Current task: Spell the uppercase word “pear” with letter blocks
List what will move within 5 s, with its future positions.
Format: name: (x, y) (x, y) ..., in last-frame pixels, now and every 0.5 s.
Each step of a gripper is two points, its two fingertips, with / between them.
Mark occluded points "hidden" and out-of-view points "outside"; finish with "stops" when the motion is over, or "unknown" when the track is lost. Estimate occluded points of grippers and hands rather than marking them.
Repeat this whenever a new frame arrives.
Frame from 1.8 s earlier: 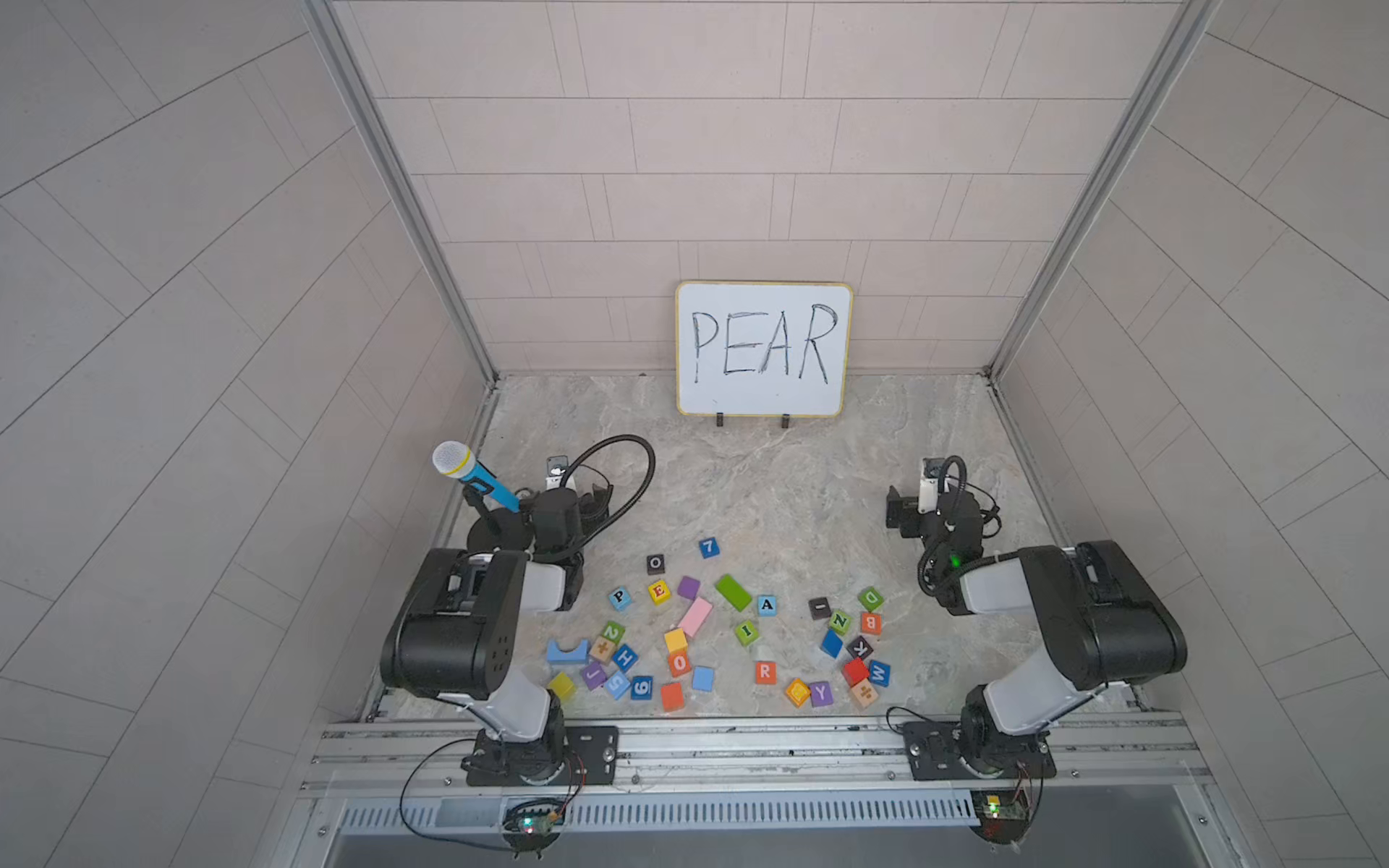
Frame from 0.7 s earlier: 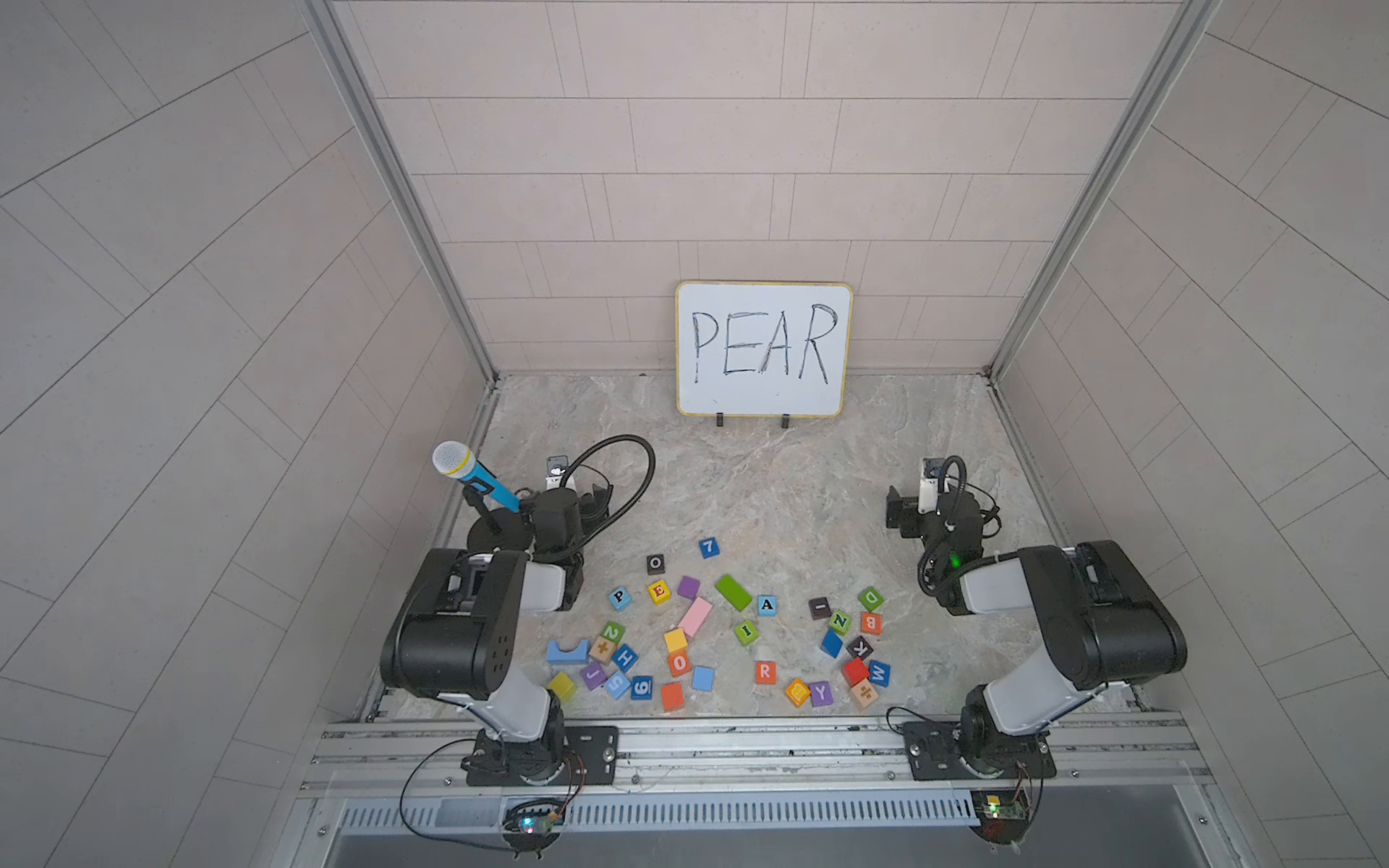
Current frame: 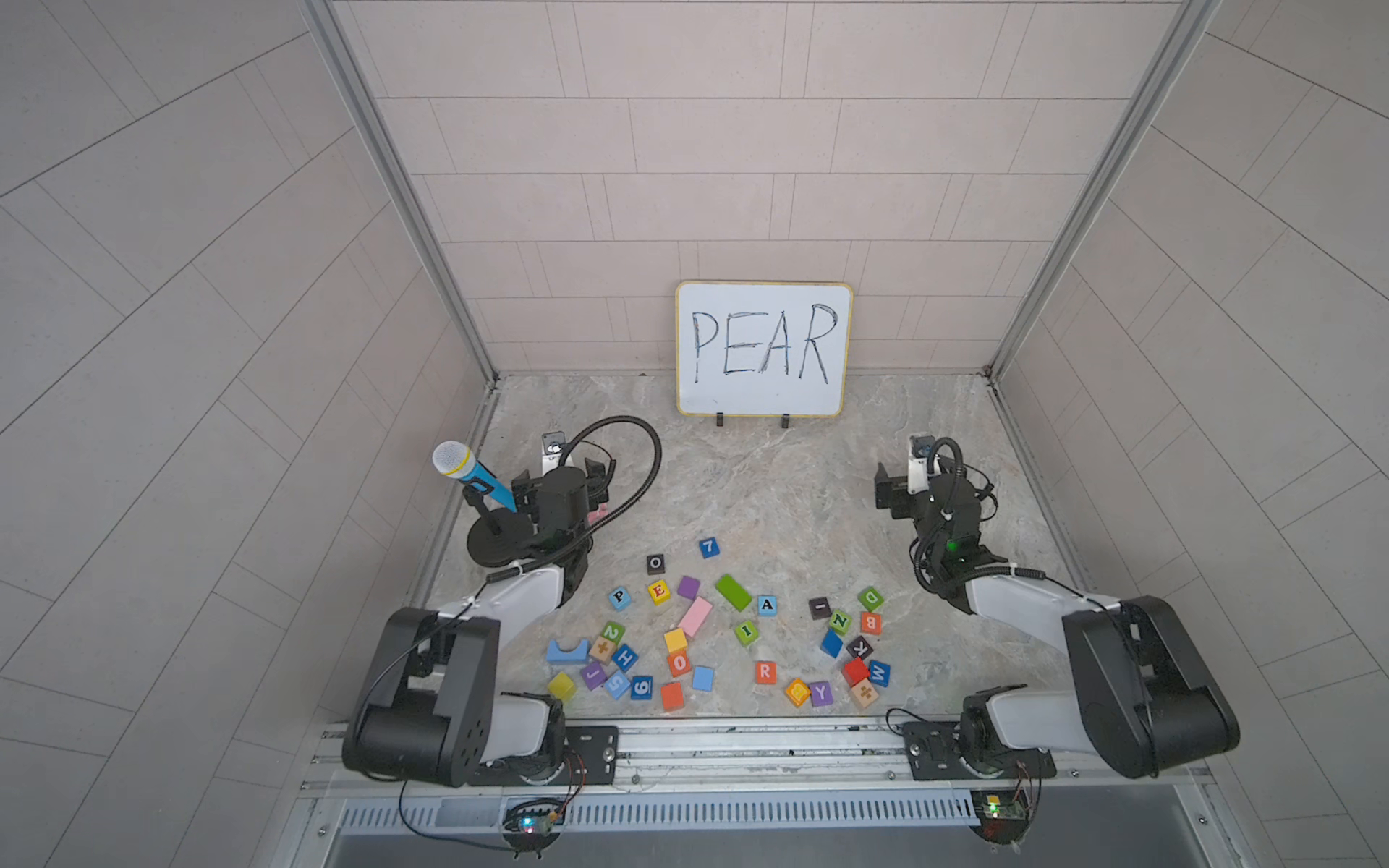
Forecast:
left gripper: (543, 490)/(605, 482) (555, 525)/(613, 512) (570, 568)/(623, 550) (590, 598)/(634, 573) (597, 607)/(636, 585) (605, 607)/(633, 592) (609, 605)/(630, 594) (611, 603)/(631, 593) (614, 599)/(634, 590) (619, 584)/(638, 577) (637, 543)/(656, 537)
right gripper: (881, 495)/(942, 497) (837, 529)/(896, 519) (799, 559)/(856, 542) (785, 573)/(840, 548) (785, 580)/(838, 553) (787, 584)/(838, 558) (788, 586)/(838, 560) (788, 586)/(838, 560) (788, 586)/(838, 560) (786, 582)/(838, 556) (768, 555)/(819, 536)

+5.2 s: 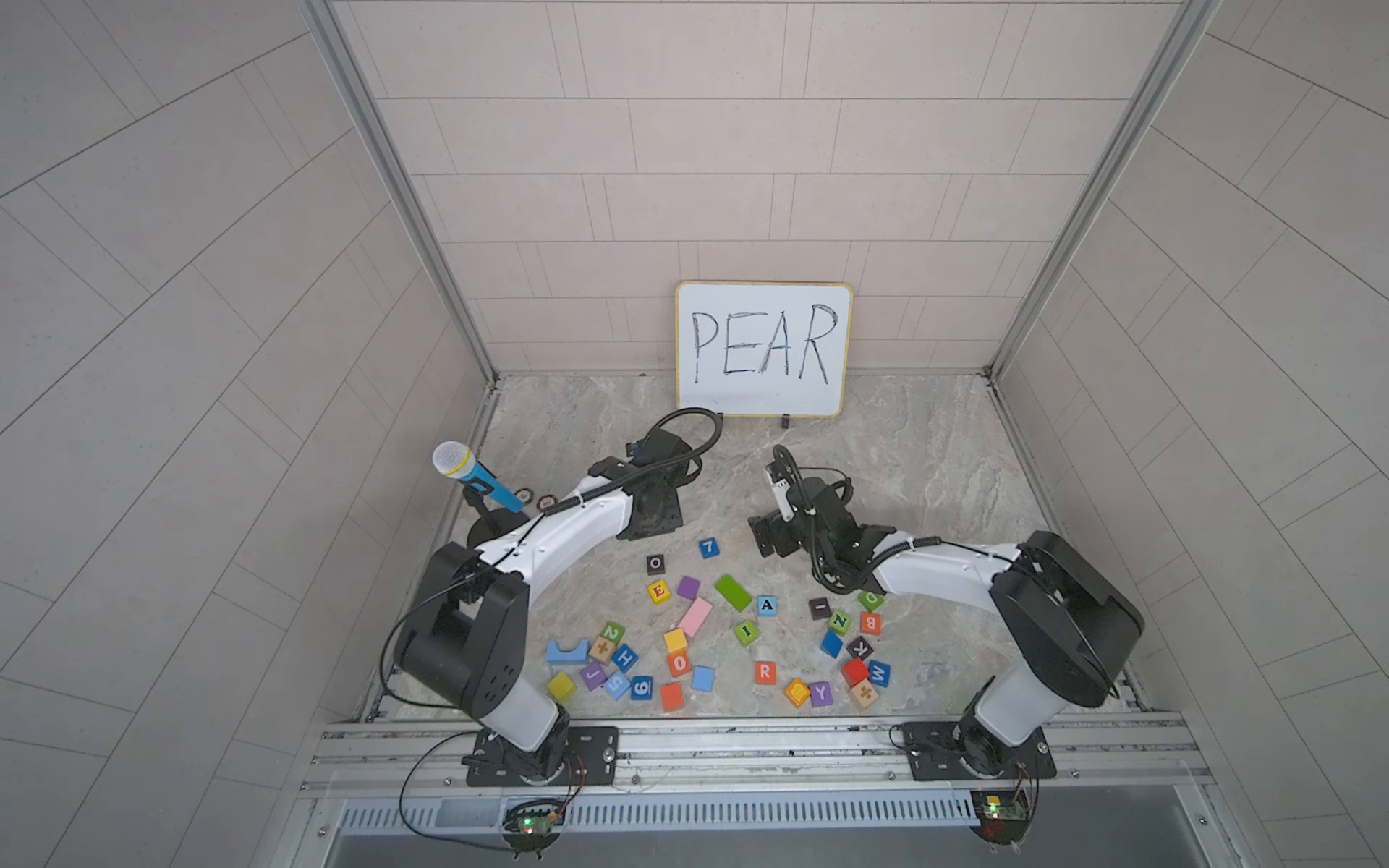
left gripper: (645, 525)/(664, 521) (674, 489)/(693, 485) (689, 472)/(709, 470) (690, 469)/(710, 469) (690, 469)/(710, 469) (690, 469)/(710, 469) (690, 469)/(710, 469) (686, 468)/(713, 468) (678, 465)/(718, 463) (673, 458)/(716, 454) (588, 486)/(632, 471)
right gripper: (760, 542)/(810, 527) (756, 505)/(803, 496) (757, 489)/(805, 481) (759, 490)/(807, 482) (760, 492)/(807, 484) (760, 494)/(807, 486) (760, 495)/(807, 486) (760, 495)/(807, 486) (758, 500)/(807, 488) (751, 516)/(803, 499) (690, 621)/(729, 584)

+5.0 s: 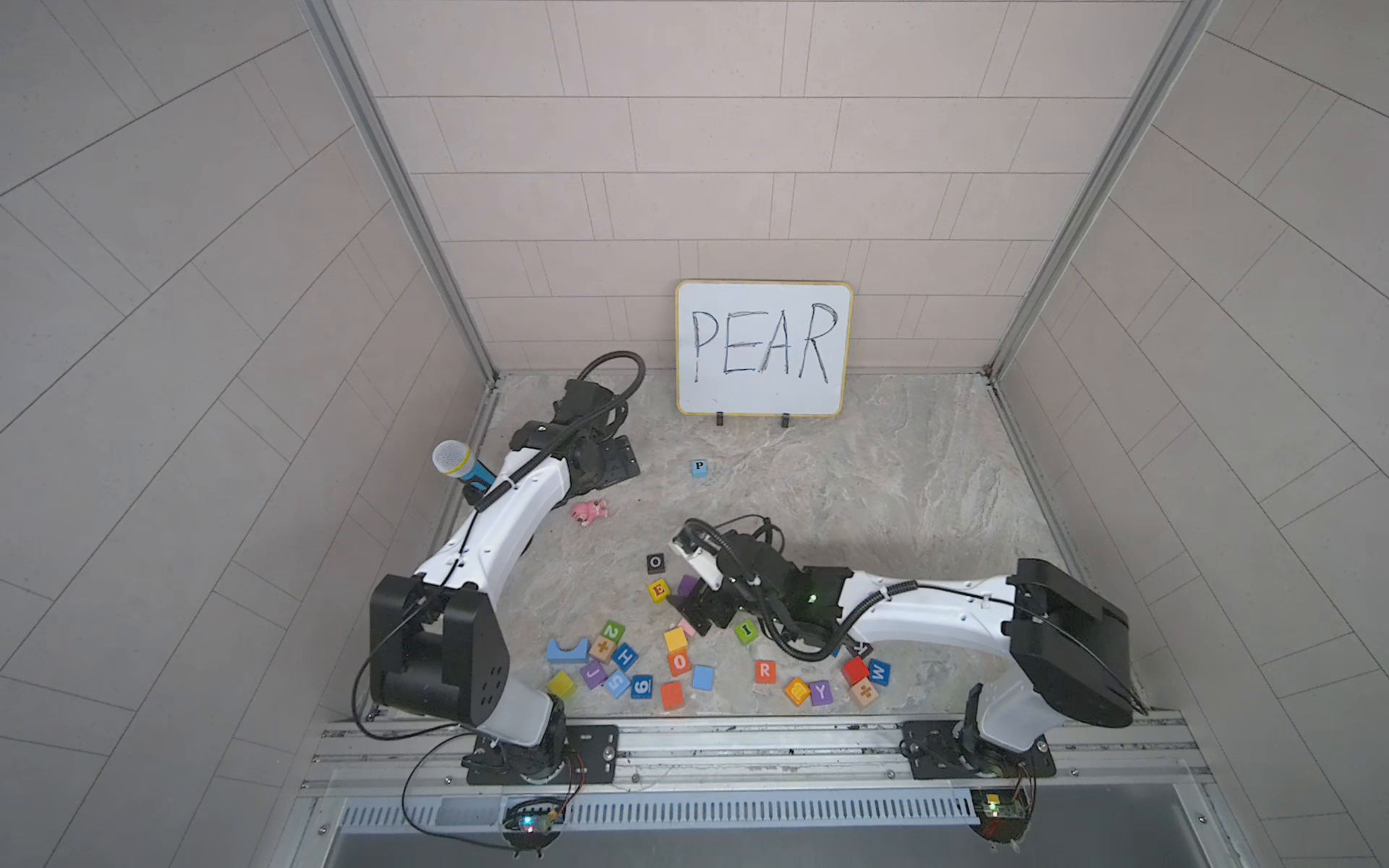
left gripper: (588, 486)/(632, 471) (571, 490)/(612, 473) (575, 497)/(616, 480) (575, 499)/(616, 482) (573, 501)/(615, 483) (567, 505)/(610, 486) (554, 532)/(600, 508) (553, 542)/(599, 516) stops
right gripper: (690, 621)/(729, 584) (640, 690)/(669, 644) (624, 683)/(648, 642) (620, 664)/(644, 623) (617, 650)/(644, 612) (618, 637)/(647, 600) (643, 622)/(663, 583) (655, 608)/(666, 575) stops

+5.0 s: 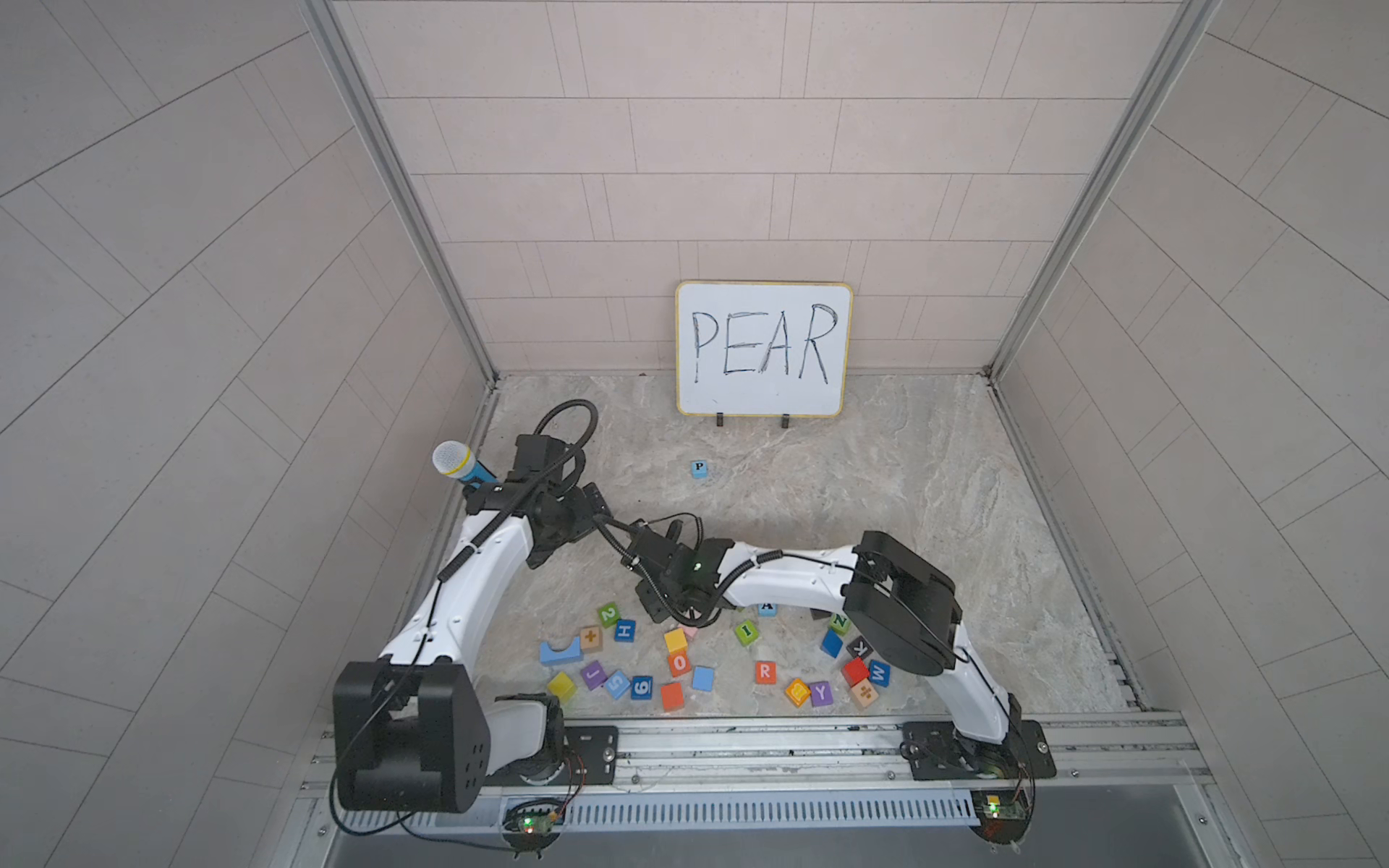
left gripper: (556, 545)/(603, 516) (556, 545)/(603, 516) (560, 538)/(608, 510) (597, 508)/(642, 482) (616, 493)/(662, 467) stops
right gripper: (658, 601)/(658, 579) (658, 599)/(658, 577) (666, 573)/(666, 553) (703, 508)/(703, 488) (718, 486)/(718, 467) stops

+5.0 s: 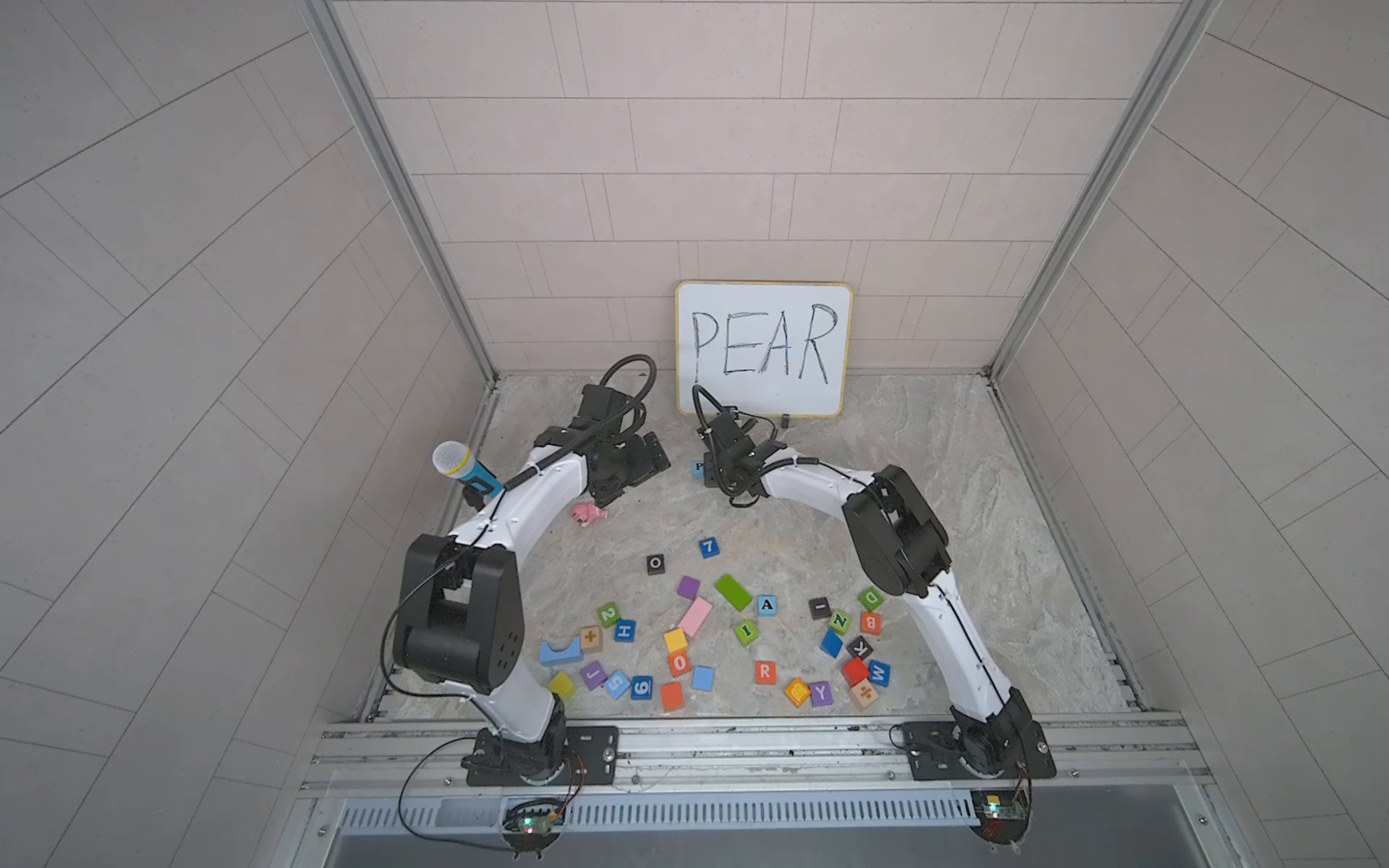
left gripper: (614, 488)/(660, 462) (614, 488)/(660, 462) (614, 490)/(660, 464) (614, 492)/(660, 466) (613, 502)/(661, 476) (627, 544)/(677, 525) (649, 571)/(703, 558) stops
right gripper: (721, 477)/(721, 458) (718, 480)/(718, 458) (718, 480)/(718, 458) (720, 481)/(720, 455) (728, 478)/(727, 447) (770, 544)/(768, 510) (827, 601)/(825, 569) (829, 621)/(818, 591) (816, 623)/(803, 592) (798, 633)/(783, 605) (784, 625)/(773, 595)

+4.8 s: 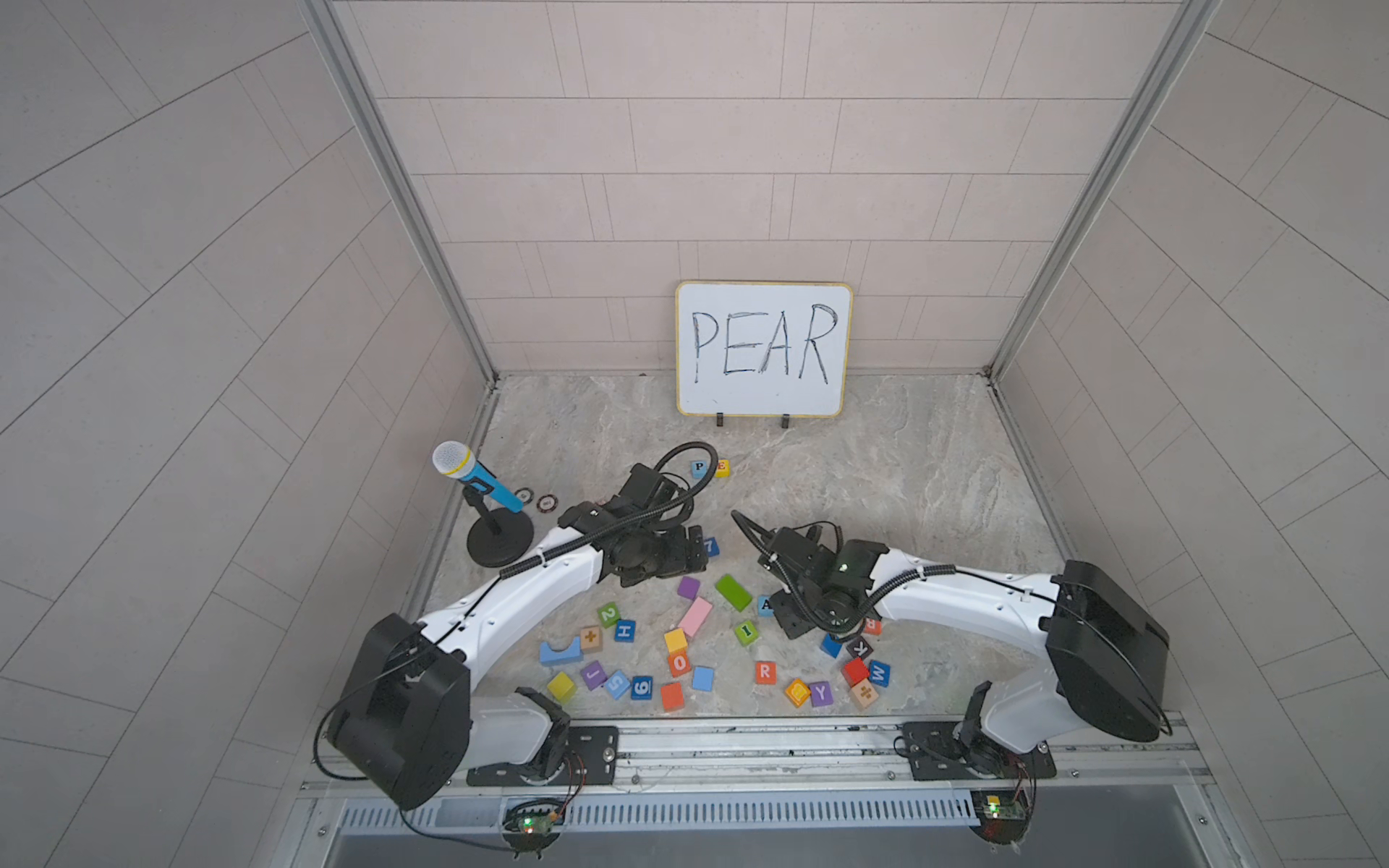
left gripper: (642, 571)/(699, 560) (642, 571)/(699, 560) (642, 571)/(697, 560) (642, 571)/(697, 560) (642, 571)/(697, 560) (642, 566)/(697, 553) (646, 546)/(701, 533) (651, 529)/(705, 516) stops
right gripper: (790, 629)/(777, 599) (773, 616)/(766, 588) (768, 616)/(762, 593) (767, 615)/(762, 594) (766, 614)/(762, 595) (764, 589)/(760, 570) (754, 533)/(753, 513) (744, 487)/(744, 467) (743, 477)/(743, 458) stops

